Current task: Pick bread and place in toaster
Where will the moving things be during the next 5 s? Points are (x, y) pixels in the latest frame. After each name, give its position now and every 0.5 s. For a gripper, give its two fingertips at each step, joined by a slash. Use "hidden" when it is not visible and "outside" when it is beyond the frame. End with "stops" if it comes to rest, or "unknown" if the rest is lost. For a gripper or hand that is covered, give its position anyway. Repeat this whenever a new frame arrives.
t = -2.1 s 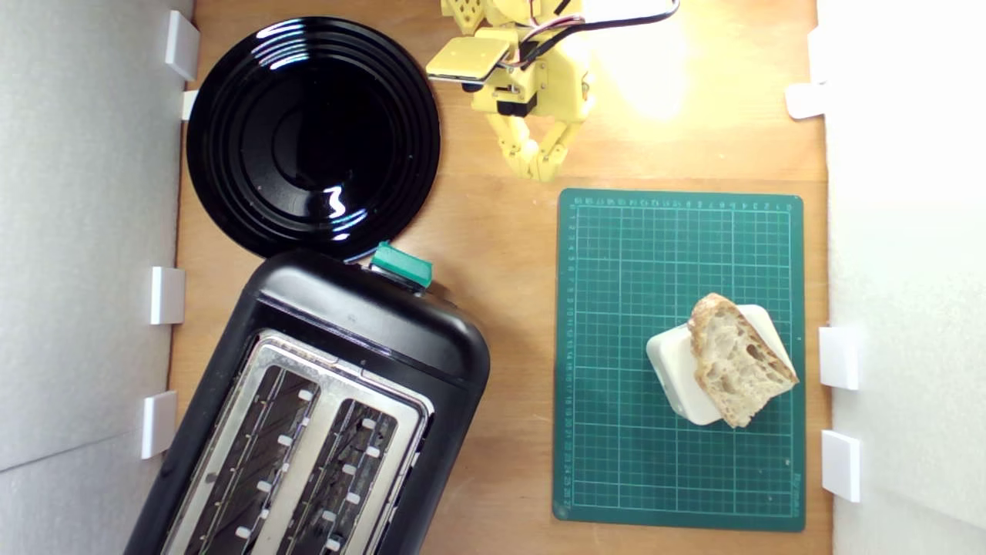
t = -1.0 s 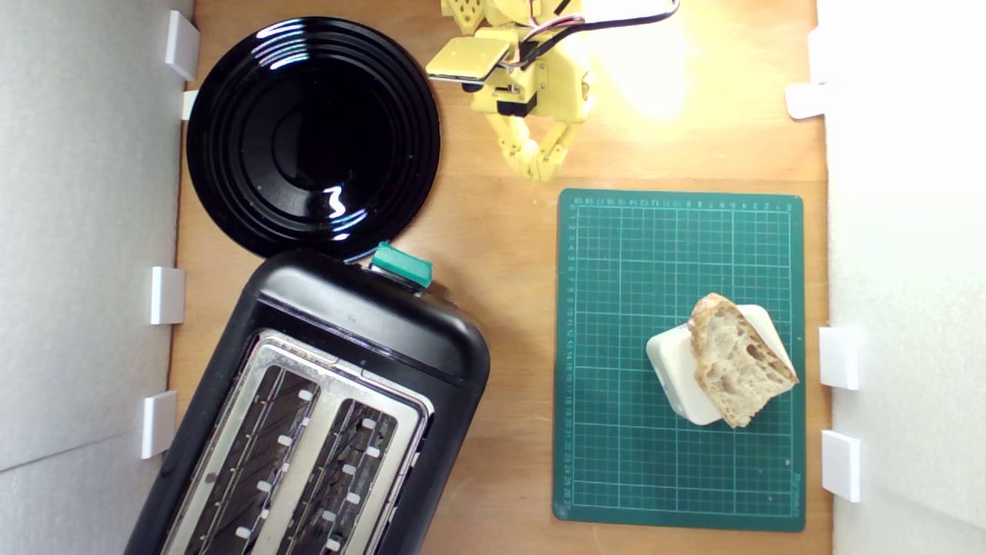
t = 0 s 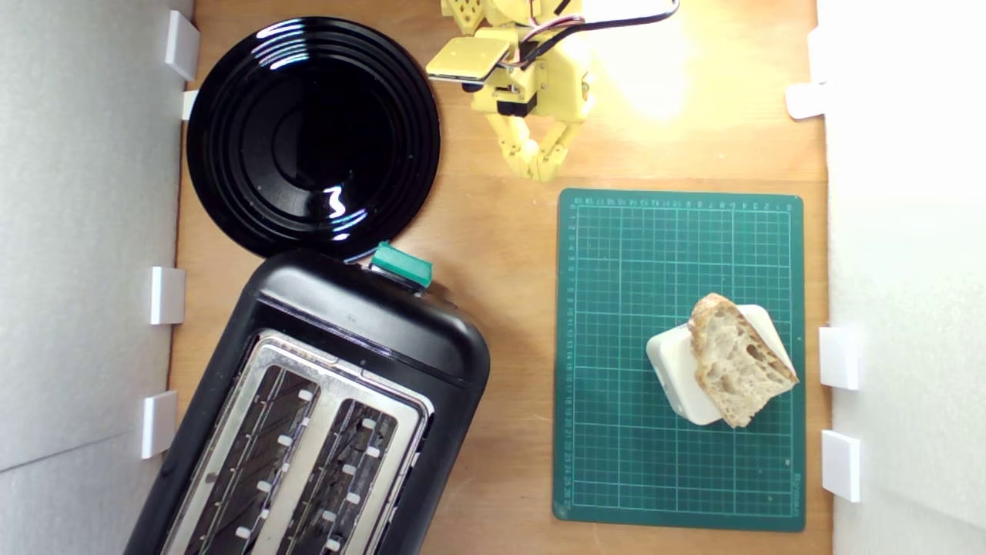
yellow robot gripper: (532, 174)/(541, 177) (532, 174)/(541, 177) (533, 174)/(542, 177) (545, 191)/(555, 196) (598, 233)/(608, 239) (639, 247)/(652, 252) (648, 250)/(666, 257) (660, 255)/(688, 265) (672, 273)/(705, 284) (685, 291)/(722, 303) (694, 301)/(734, 314)

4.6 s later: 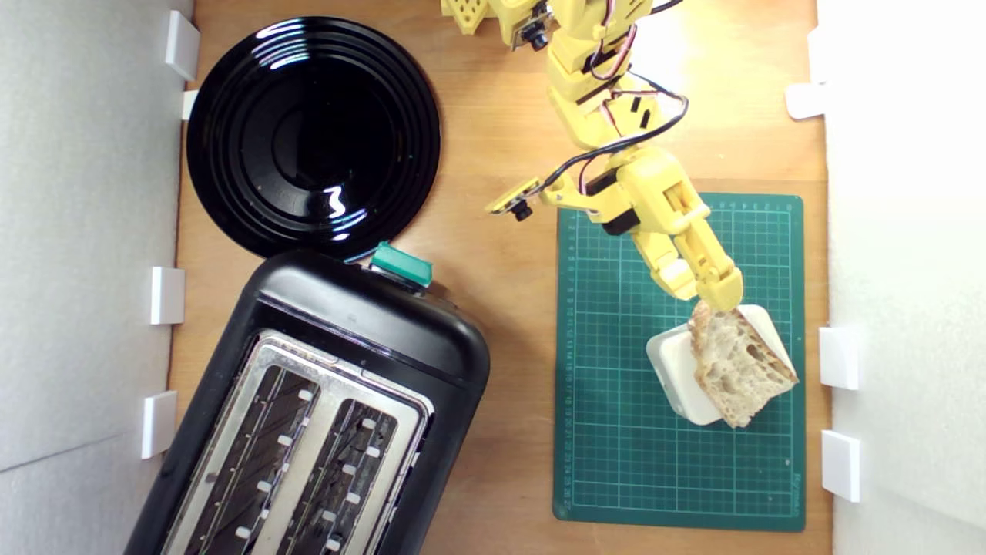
slice of bread: (739, 361) (742, 364) (745, 366) (746, 367) (746, 367) (747, 369) (769, 385) (803, 409) (778, 394) (667, 360) (560, 292)
yellow robot gripper: (687, 294)/(726, 307) (696, 302)/(736, 315) (699, 307)/(739, 319) (700, 307)/(738, 318) (703, 311)/(743, 323) (706, 316)/(738, 327) (721, 326)/(750, 336) (744, 335)/(782, 345) (720, 305)/(769, 315) (620, 265)/(679, 275) (522, 205)/(592, 211)

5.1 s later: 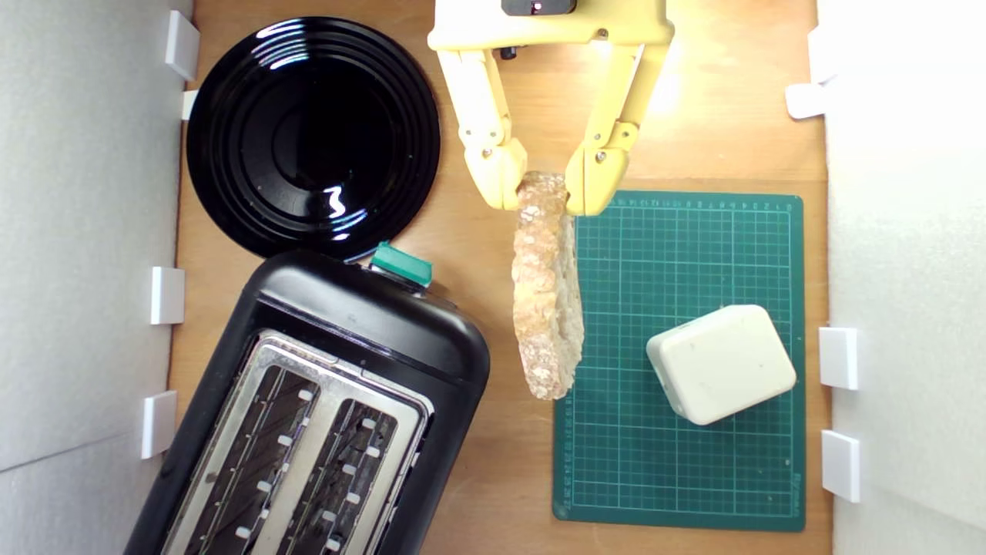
slice of bread: (547, 285) (447, 290) (388, 290) (308, 284) (267, 308) (262, 347) (255, 370) (249, 371) (253, 377) (257, 382) (263, 401)
yellow robot gripper: (512, 202)/(579, 208) (428, 202)/(491, 220) (375, 192)/(442, 217) (307, 185)/(369, 220) (269, 216)/(328, 252) (260, 259)/(321, 293) (255, 282)/(314, 316) (247, 290)/(305, 325) (250, 297)/(306, 332) (253, 304)/(307, 339) (257, 328)/(310, 362)

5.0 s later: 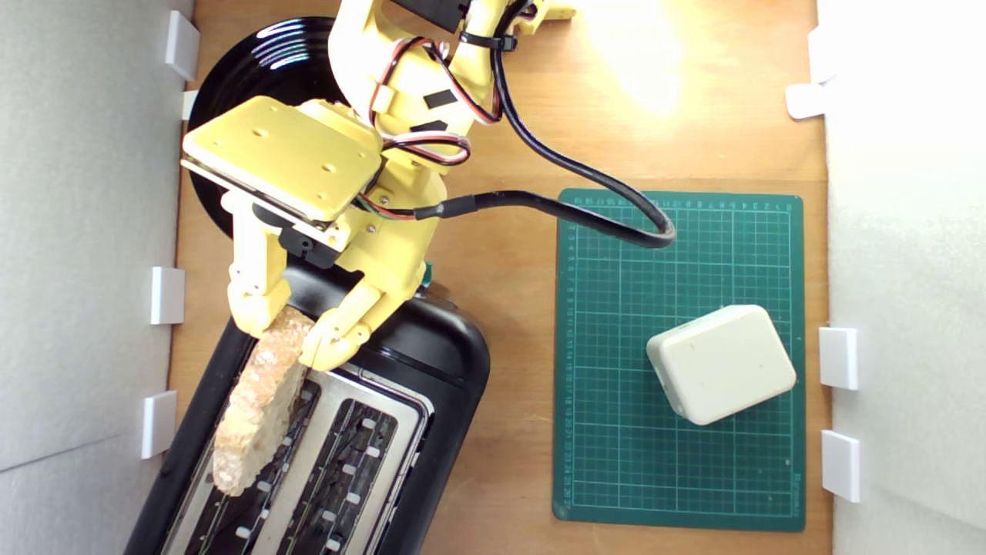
slice of bread: (263, 401) (260, 433) (261, 456) (262, 479) stops
yellow robot gripper: (257, 328)/(310, 362) (254, 365)/(307, 398) (240, 357)/(322, 405) (227, 348)/(338, 412) (361, 341)/(467, 401) (538, 345)/(632, 395) (582, 233)/(638, 256) (552, 182)/(590, 204) (535, 184)/(569, 197) (520, 187)/(544, 197) (509, 190)/(522, 197)

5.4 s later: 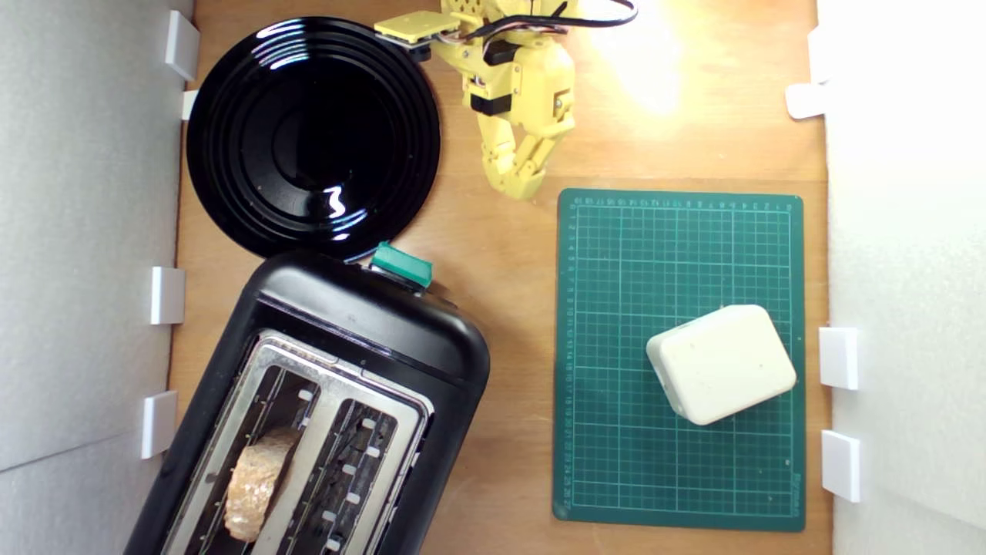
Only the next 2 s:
yellow robot gripper: (507, 190)/(519, 196) (523, 187)/(534, 193) (538, 184)/(549, 190) (546, 179)/(556, 184) (547, 179)/(556, 183)

